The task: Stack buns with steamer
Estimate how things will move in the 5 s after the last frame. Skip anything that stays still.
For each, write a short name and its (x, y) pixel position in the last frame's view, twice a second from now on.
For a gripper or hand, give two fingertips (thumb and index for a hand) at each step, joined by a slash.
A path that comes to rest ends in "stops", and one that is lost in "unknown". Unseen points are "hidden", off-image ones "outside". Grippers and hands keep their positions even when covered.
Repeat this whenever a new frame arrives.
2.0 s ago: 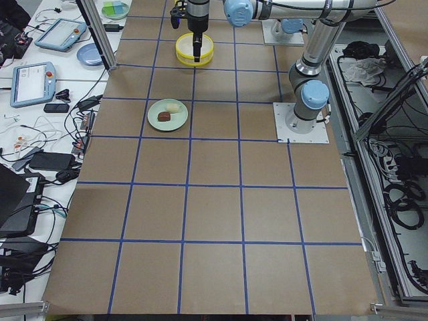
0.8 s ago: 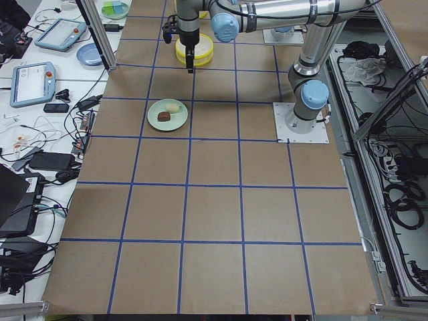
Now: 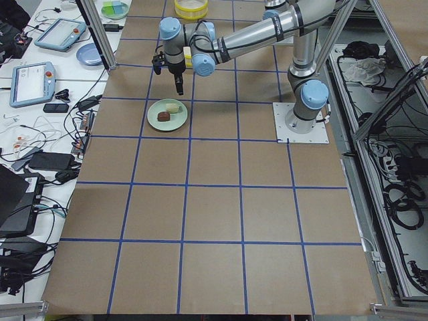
pale cream bun: (173, 108) (173, 108) (173, 108) (172, 108) (172, 106) (177, 84) (183, 62) hidden hidden hidden hidden
yellow steamer tier: (191, 7) (191, 7) (191, 7) (191, 6) (191, 5) (190, 3) (190, 1) hidden hidden (185, 1) (185, 3)
left gripper: (181, 95)/(179, 90) (180, 104)/(177, 98) (179, 111)/(175, 105) (177, 113)/(174, 106) (176, 109)/(174, 104) (181, 87)/(179, 82) (187, 65)/(185, 60) (192, 59)/(190, 54) (196, 56)/(194, 50) (199, 53)/(197, 47) (190, 58)/(189, 53)

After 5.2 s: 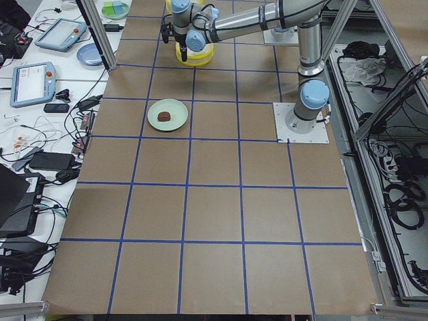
brown bun: (164, 116) (164, 116) (164, 116) (164, 116) (164, 116) (163, 112) (162, 104) (161, 96) (172, 77) (182, 58) (193, 39)
yellow steamer tier: (185, 5) (188, 18) (192, 31) (193, 33) (194, 36) (195, 38) stops
left gripper: (185, 62)/(183, 56) (179, 81)/(176, 76) (173, 100)/(170, 95) (171, 108)/(168, 102) (169, 116)/(166, 110) (168, 116)/(165, 110) (168, 107)/(165, 101) (167, 98)/(165, 93) (177, 79)/(175, 74) (187, 60)/(185, 55) (197, 41)/(195, 36)
right gripper: outside outside (199, 21)/(197, 18) (200, 24)/(199, 20) (202, 26)/(200, 22) (200, 24)/(198, 20) (194, 18)/(193, 15) (189, 13)/(187, 9) outside outside outside
human hand: outside outside outside outside outside outside outside (23, 30)/(19, 35) (29, 26)/(28, 30) (36, 22)/(38, 24) (43, 18)/(48, 19)

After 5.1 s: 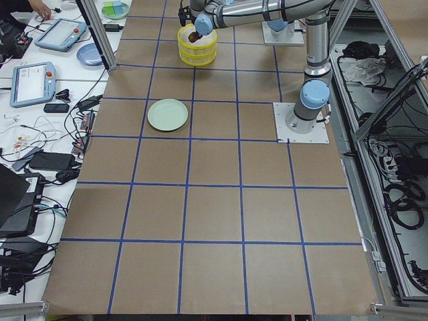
left gripper: (199, 39)/(197, 33) (198, 42)/(196, 36) (197, 45)/(196, 39) (193, 50)/(192, 44) (193, 53)/(193, 47) (194, 55)/(194, 49) (195, 56)/(195, 50) stops
human hand: (44, 17)/(49, 18) (46, 17)/(52, 17) (48, 17)/(54, 16) (50, 17)/(56, 16) (51, 16)/(58, 14) (52, 16)/(59, 13) (50, 14)/(57, 11) (47, 11)/(52, 9) (45, 9)/(49, 8) outside outside

